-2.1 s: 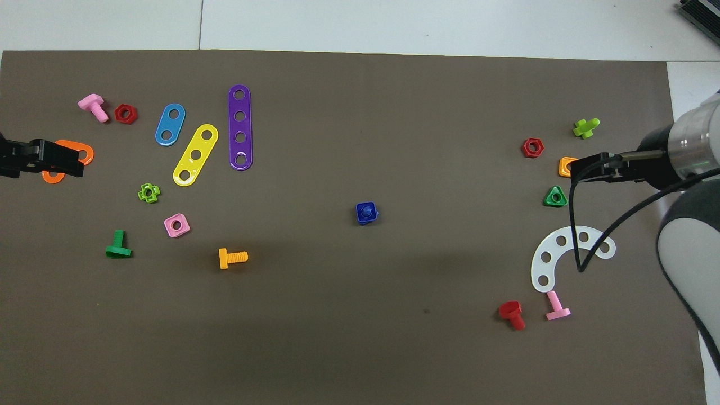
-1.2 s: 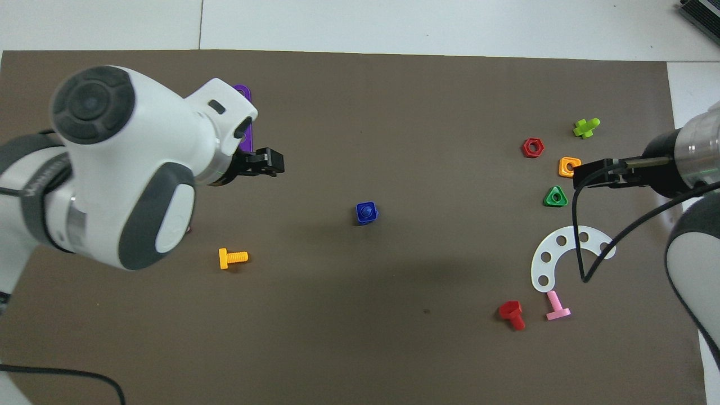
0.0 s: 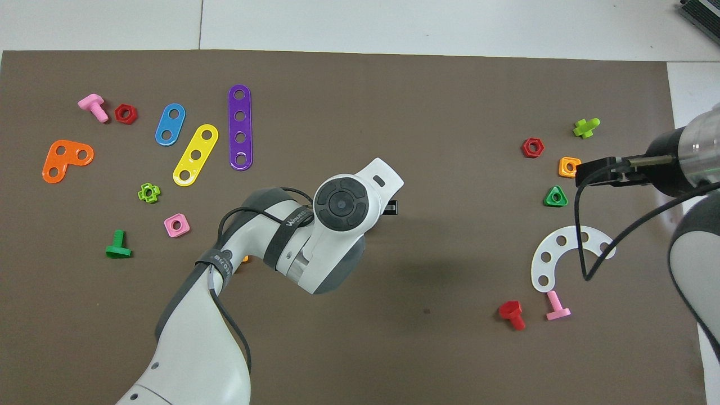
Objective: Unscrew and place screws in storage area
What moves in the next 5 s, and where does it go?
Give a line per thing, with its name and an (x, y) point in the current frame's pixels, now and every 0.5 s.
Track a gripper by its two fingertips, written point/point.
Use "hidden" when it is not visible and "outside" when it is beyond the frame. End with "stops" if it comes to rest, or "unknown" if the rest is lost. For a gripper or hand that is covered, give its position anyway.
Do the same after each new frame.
robot's left gripper: (381, 205)/(346, 206) (383, 207)/(353, 207) (378, 208)/(357, 208) (380, 202)/(360, 203) (322, 161)/(301, 165) (206, 151)/(184, 155) (221, 188)/(201, 191) (224, 181)/(184, 188) (126, 161)/(80, 170) (88, 159)/(30, 164) (85, 167)/(26, 172)
robot's right gripper: (641, 177)/(581, 179) (642, 178)/(582, 180) (641, 178)/(581, 180) (639, 180)/(579, 182) (617, 181)/(559, 182) (530, 186)/(479, 184) (444, 184)/(402, 181) (401, 197)/(365, 194) (393, 202)/(361, 198) (385, 209)/(355, 207) (384, 202)/(361, 201)

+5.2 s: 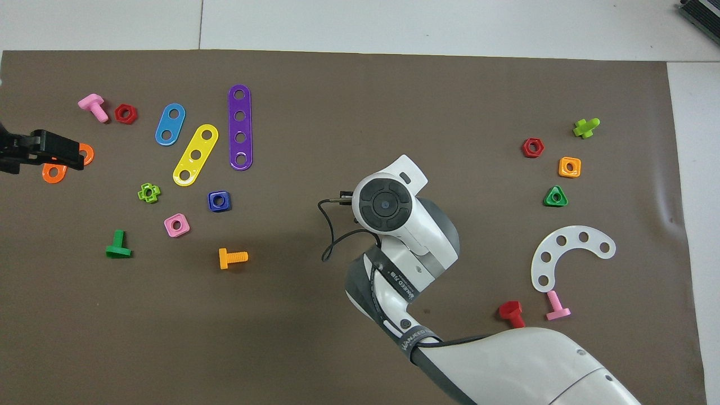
blue triangular-head screw: hidden hidden hidden hidden (434, 198) (494, 191) (515, 193) stops
robot's left gripper: (73, 159)/(12, 164) (36, 163)/outside stops
robot's right gripper: (386, 198)/(363, 197) (386, 203)/(363, 202) (379, 202)/(370, 202) (394, 193)/(387, 192) (453, 184)/(446, 183) (524, 180)/(516, 179) (534, 186)/(514, 182) (567, 171)/(522, 163) (597, 162)/(543, 157) (628, 171)/(566, 166) (635, 177)/(572, 178)

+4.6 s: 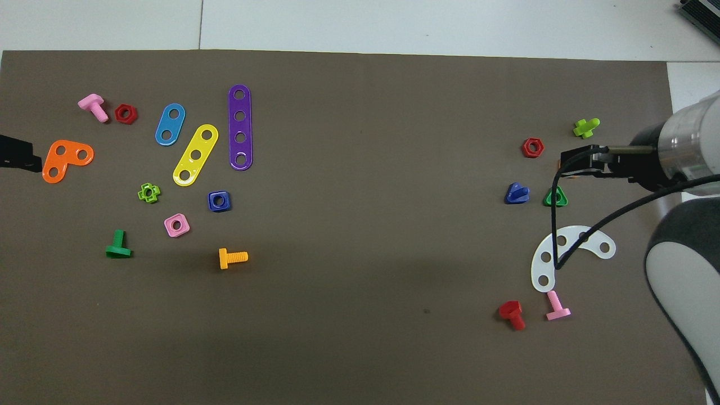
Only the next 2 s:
robot's right gripper: (629, 174)/(567, 169) (635, 179)/(572, 181) stops

